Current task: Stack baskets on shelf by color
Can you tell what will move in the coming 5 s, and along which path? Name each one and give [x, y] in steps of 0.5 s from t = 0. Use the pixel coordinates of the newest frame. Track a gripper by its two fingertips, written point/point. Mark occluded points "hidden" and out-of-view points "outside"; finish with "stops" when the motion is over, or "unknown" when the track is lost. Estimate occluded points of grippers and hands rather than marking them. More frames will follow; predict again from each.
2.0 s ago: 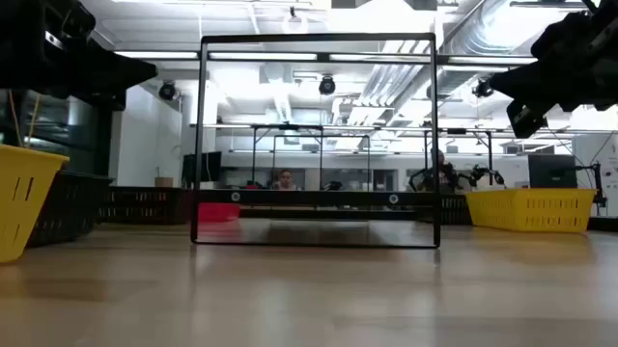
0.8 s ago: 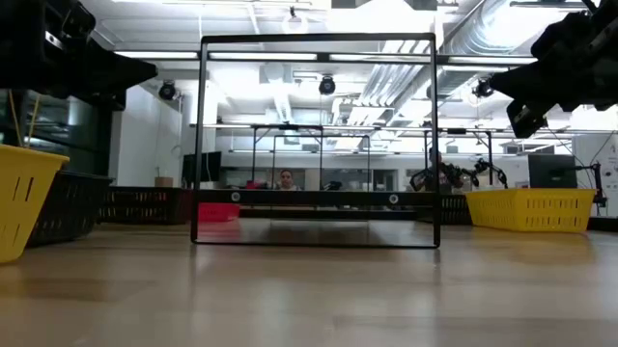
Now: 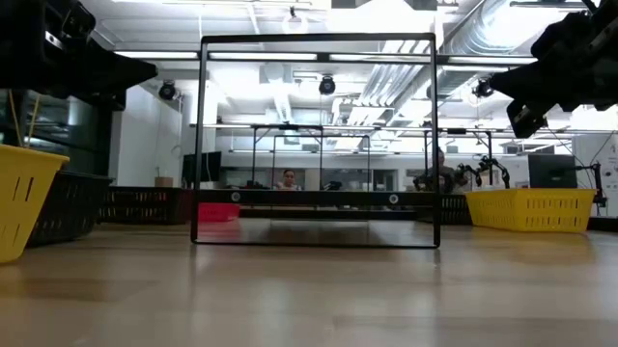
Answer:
robot's right gripper: [491, 86]/[491, 86] [491, 86]/[491, 86] [491, 86]/[491, 86] [491, 86]/[491, 86] [491, 86]/[491, 86] [490, 81]/[490, 81] [479, 18]/[478, 22] [448, 77]/[461, 88] [471, 146]/[487, 147] [469, 171]/[489, 166] [469, 193]/[487, 183]

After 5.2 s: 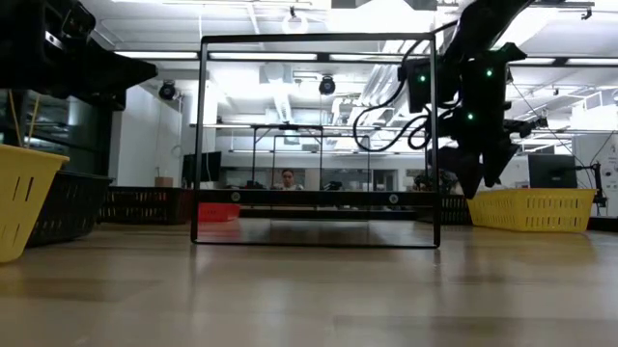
yellow slotted plastic basket: [530, 209] [530, 209] [531, 194] [489, 183] [418, 182] [348, 180] [319, 180] stops
robot's right gripper: [469, 197]/[488, 187] [471, 212]/[486, 201] [484, 204]/[485, 204] [425, 124]/[425, 124] [318, 129]/[318, 129] [303, 172]/[303, 172] [305, 176]/[305, 176] [303, 176]/[303, 176] [304, 176]/[305, 174] [314, 181]/[314, 175] [321, 121]/[322, 120]

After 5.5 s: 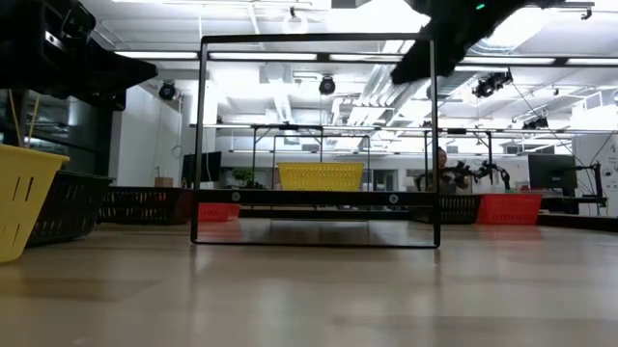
robot's left gripper: [160, 71]/[159, 71] [160, 71]/[160, 71] [158, 23]/[157, 21] [158, 86]/[169, 84] [134, 128]/[134, 135] [109, 150]/[94, 156] [110, 168]/[97, 173] [100, 187]/[89, 191] [99, 194]/[91, 199] [103, 190]/[102, 191] [141, 135]/[141, 135]
robot's right gripper: [392, 73]/[394, 80] [403, 33]/[402, 44] [403, 39]/[402, 50] [403, 43]/[402, 54] [403, 43]/[402, 55] stops

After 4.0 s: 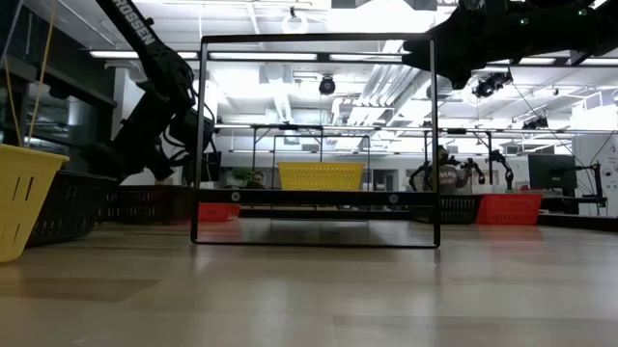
yellow slotted plastic basket: hidden hidden hidden [222, 76] [295, 101] [327, 136] [327, 149] [322, 152] [320, 158] [321, 167] [322, 173]
robot's left gripper: [99, 194]/[91, 199] [103, 190]/[102, 191] [141, 135]/[141, 135] [183, 78]/[182, 78] [261, 94]/[261, 94] [289, 125]/[289, 125] [285, 133]/[285, 133] [282, 130]/[281, 130] [279, 138]/[279, 139] [286, 136]/[276, 142] [278, 125]/[263, 134]
robot's right gripper: [404, 48]/[403, 60] [404, 49]/[403, 61] [404, 47]/[403, 60] [403, 34]/[402, 47] [403, 27]/[402, 41] stops

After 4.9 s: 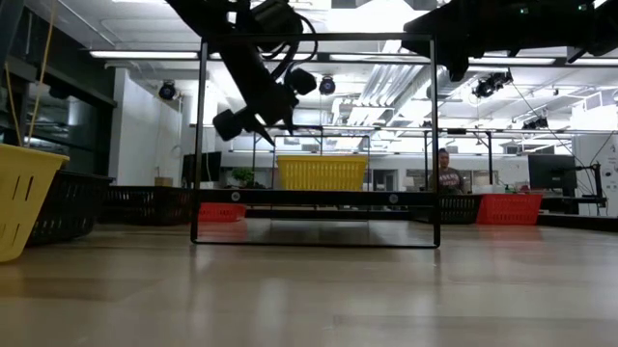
robot's left gripper: [281, 127]/[267, 137] [280, 111]/[278, 113] [286, 54]/[286, 54] [233, 20]/[233, 20] [234, 23]/[234, 23] [234, 24]/[234, 24] [235, 26]/[235, 26] stops
robot's right gripper: [403, 29]/[402, 43] [403, 28]/[402, 42] [399, 39]/[399, 50] [340, 114]/[340, 114] [310, 143]/[310, 143] [317, 153]/[317, 153] [315, 147]/[315, 147] [297, 157]/[297, 157] [292, 159]/[292, 159] [289, 152]/[289, 152] [291, 125]/[291, 125]

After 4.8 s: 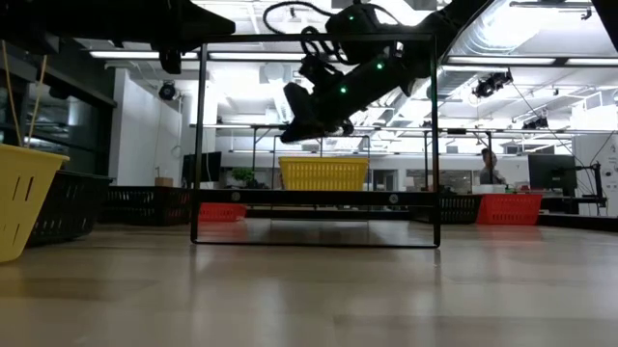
yellow slotted plastic basket: [21, 201] [21, 201] [21, 201] [21, 201] [21, 201] [21, 201] [21, 201] [21, 201] [21, 201] [35, 201] [41, 201]
robot's left gripper: [235, 27]/[235, 27] [236, 35]/[236, 35] [236, 37]/[236, 37] [239, 29]/[239, 28] outside [168, 14]/[105, 28] [38, 39]/outside [8, 91]/outside [144, 116]/[69, 160] [198, 111]/[126, 156] [207, 73]/[145, 116]
robot's right gripper: [283, 137]/[283, 137] [338, 114]/[338, 114] [396, 92]/[396, 92] [400, 73]/[400, 73] [400, 73]/[400, 73] [400, 74]/[400, 74] stops

